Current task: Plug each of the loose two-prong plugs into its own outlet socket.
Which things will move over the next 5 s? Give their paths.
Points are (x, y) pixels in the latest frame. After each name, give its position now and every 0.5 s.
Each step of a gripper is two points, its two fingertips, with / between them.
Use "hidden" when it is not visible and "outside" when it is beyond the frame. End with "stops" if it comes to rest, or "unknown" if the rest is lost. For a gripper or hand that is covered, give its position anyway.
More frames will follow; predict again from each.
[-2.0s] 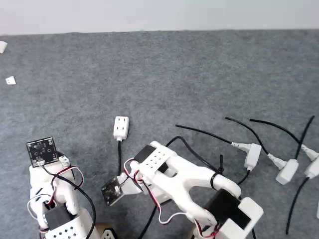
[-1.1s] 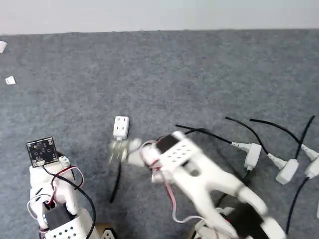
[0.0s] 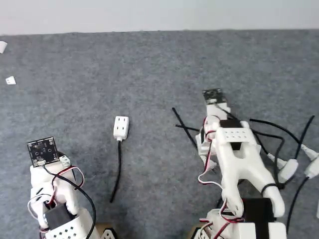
white two-prong plug with black cord: (192, 140) (192, 140) (192, 140) (192, 141) (192, 141) (192, 141) (191, 142) (174, 139) (132, 129) (109, 126) (114, 134)
left gripper: (48, 157)/(56, 154) (48, 157)/(56, 154) (48, 157)/(56, 154) (48, 157)/(56, 154) (48, 157)/(56, 154) (48, 157)/(56, 154) (48, 157)/(56, 154) (51, 155)/(59, 152) (59, 150)/(66, 149) (74, 145)/(80, 146) (98, 142)/(105, 144)
right gripper: (203, 158)/(212, 154) (199, 160)/(212, 152) (198, 161)/(211, 151) (199, 162)/(211, 153) (200, 163)/(210, 154) (200, 163)/(210, 155) (200, 162)/(208, 156) (185, 158)/(191, 152) (146, 148)/(152, 142) (121, 142)/(127, 136) (117, 144)/(123, 138)

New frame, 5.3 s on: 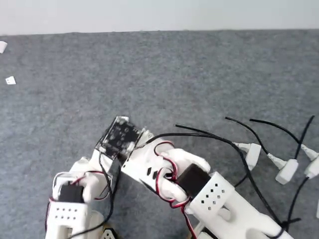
white outlet socket with black cord: (120, 148) (120, 148) (120, 148) (120, 148) (120, 148) (119, 150) (120, 154) (119, 156) (122, 158) (141, 151) (171, 138)
white two-prong plug with black cord: (117, 139) (127, 115) (126, 99) (126, 95) (123, 92) (120, 94) (117, 102) (104, 106) (102, 110) (122, 97) (157, 75)
left gripper: (113, 139)/(120, 143) (71, 144)/(80, 144) (57, 145)/(65, 143) (56, 145)/(64, 143) (55, 145)/(63, 143) (55, 145)/(62, 143) (55, 145)/(62, 143) (54, 146)/(61, 144) (47, 147)/(54, 144) stops
right gripper: (115, 144)/(121, 138) (123, 129)/(130, 125) (123, 114)/(131, 111) (123, 111)/(131, 108) (121, 111)/(128, 108) (118, 113)/(126, 110) (117, 121)/(124, 117) (111, 127)/(119, 123) (108, 130)/(116, 126) (126, 117)/(134, 114) (180, 103)/(188, 101)

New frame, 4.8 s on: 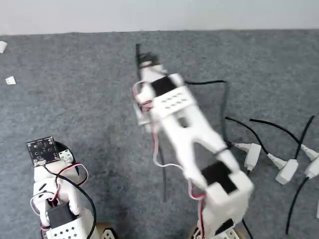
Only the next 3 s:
white outlet socket with black cord: (159, 142) hidden (280, 162) (273, 157) (269, 154) stops
white two-prong plug with black cord: (143, 81) hidden (309, 122) (279, 115) (260, 110) stops
left gripper: (47, 145)/(54, 142) (50, 145)/(57, 142) (55, 146)/(62, 143) (58, 147)/(65, 145) (61, 152)/(68, 151) (65, 160)/(71, 158) (65, 160)/(71, 158)
right gripper: (146, 104)/(153, 101) (246, 118)/(253, 120) (294, 133)/(302, 140) (303, 142)/(311, 149) (291, 151)/(297, 156) (263, 160)/(270, 162) (260, 162)/(267, 164)

